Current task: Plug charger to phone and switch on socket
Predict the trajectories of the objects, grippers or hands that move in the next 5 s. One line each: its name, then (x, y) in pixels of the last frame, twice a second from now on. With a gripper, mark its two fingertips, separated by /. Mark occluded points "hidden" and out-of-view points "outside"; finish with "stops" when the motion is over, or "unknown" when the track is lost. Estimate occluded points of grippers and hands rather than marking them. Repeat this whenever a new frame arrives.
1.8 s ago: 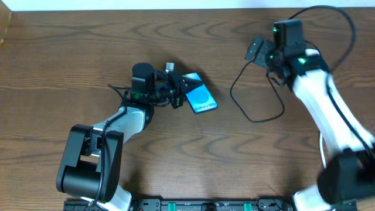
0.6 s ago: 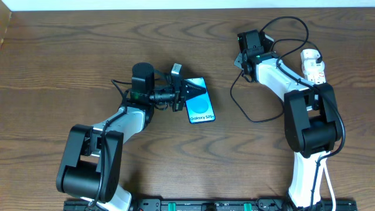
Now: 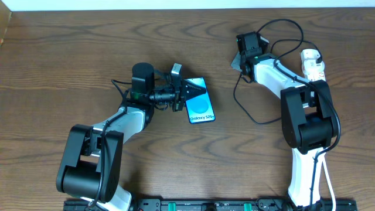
Galaxy smartphone with blue screen: (199, 100) (199, 100) (199, 100) (199, 100) (199, 95) (198, 86) (200, 86) stops
black charging cable: (271, 84) (274, 98) (275, 104) (275, 103) (277, 104) (275, 110) stops
robot's left gripper: (205, 91)/(206, 90) (205, 91)/(206, 90) (205, 91)/(206, 90) (205, 91)/(206, 90) (206, 82)/(206, 82) (204, 73)/(204, 72) (207, 73)/(207, 73) stops
robot's right gripper: (243, 63)/(243, 63) (244, 112)/(254, 113) (241, 103)/(253, 105) (248, 101)/(248, 101) (247, 99)/(247, 99) (223, 143)/(223, 143) (215, 139)/(215, 139) (213, 138)/(213, 138) (209, 141)/(209, 141) (211, 141)/(211, 141) (211, 138)/(211, 138)

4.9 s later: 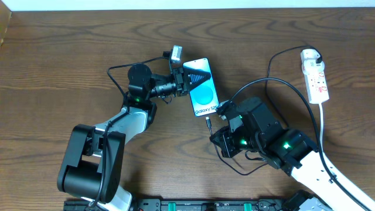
Galaxy smartphone with blue screen: (201, 87) (201, 88) (201, 88) (201, 88) (201, 88) (199, 86) (198, 83) (202, 88) (200, 79) (212, 74) (218, 86)
robot's left gripper: (210, 74)/(210, 74) (210, 76)/(210, 76) (210, 76)/(210, 75) (210, 76)/(210, 76) (210, 76)/(210, 76) (209, 76)/(209, 76) (207, 71)/(207, 70) (211, 77)/(211, 77) (208, 65)/(208, 65) (217, 63)/(218, 62) (226, 80)/(227, 80)
robot's right gripper: (212, 139)/(212, 139) (212, 138)/(212, 138) (211, 136)/(211, 136) (210, 133)/(210, 133) (211, 132)/(211, 132) (207, 128)/(207, 128) (204, 120)/(204, 120) (228, 121)/(245, 114) (269, 116)/(305, 107) (276, 112)/(313, 107) (275, 117)/(312, 112)

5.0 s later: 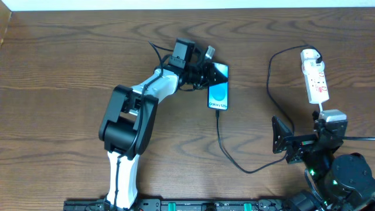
Galaxy smartphone with blue screen: (218, 86) (216, 91) (215, 96) (216, 101) stops
robot's left gripper: (226, 80)/(227, 80) (224, 86)/(225, 85) (222, 91)/(223, 91) (222, 95)/(228, 94) (214, 94)/(229, 91) (209, 92)/(225, 89) (209, 92)/(225, 89) (205, 91)/(224, 88) (197, 88)/(218, 86) (136, 71)/(162, 65) (98, 117)/(132, 112)
robot's right gripper: (275, 117)/(312, 112) (275, 118)/(312, 113) (275, 118)/(311, 113) (275, 119)/(311, 114) (275, 120)/(311, 116) (275, 121)/(311, 118) (275, 122)/(310, 119) (275, 124)/(310, 120) (270, 130)/(304, 124) (261, 117)/(294, 113) (261, 110)/(285, 114)

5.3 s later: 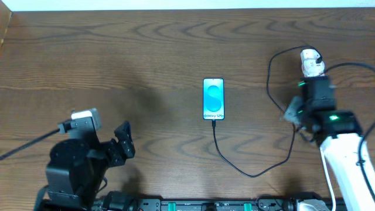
robot's left gripper: (95, 131)/(127, 125) (96, 156)/(127, 148) (92, 161)/(124, 154) (87, 170)/(119, 163) (87, 170)/(118, 163) (87, 170)/(119, 163) (79, 182)/(110, 173) (76, 185)/(107, 175) stops
robot's right gripper: (304, 107)/(304, 107) (334, 85)/(334, 85) (329, 74)/(329, 74) (327, 71)/(327, 71) (323, 72)/(323, 72) (336, 57)/(336, 57) outside outside outside (326, 14)/outside (321, 88)/outside

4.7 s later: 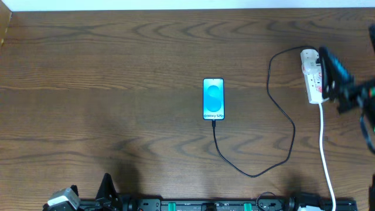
robot's right gripper: (324, 50)/(372, 30) (320, 109)/outside (316, 180)/outside outside outside outside outside (307, 190)/outside (298, 146)/(359, 136) (275, 125)/(317, 109) (263, 125)/(295, 110)

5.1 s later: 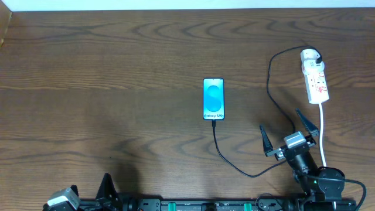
robot's left gripper: (76, 185)/(107, 175) (76, 185)/(107, 175) (76, 185)/(107, 175) (76, 185)/(107, 175) (76, 185)/(107, 175) (76, 185)/(107, 175) (76, 185)/(107, 175) (76, 185)/(107, 175) (74, 183)/(105, 173) (83, 160)/(113, 150) (97, 141)/(123, 132)
robot's right gripper: (263, 126)/(295, 110) (261, 130)/(291, 114) (261, 130)/(291, 114) (265, 125)/(297, 111) (267, 124)/(299, 112) (274, 121)/(308, 113) stops

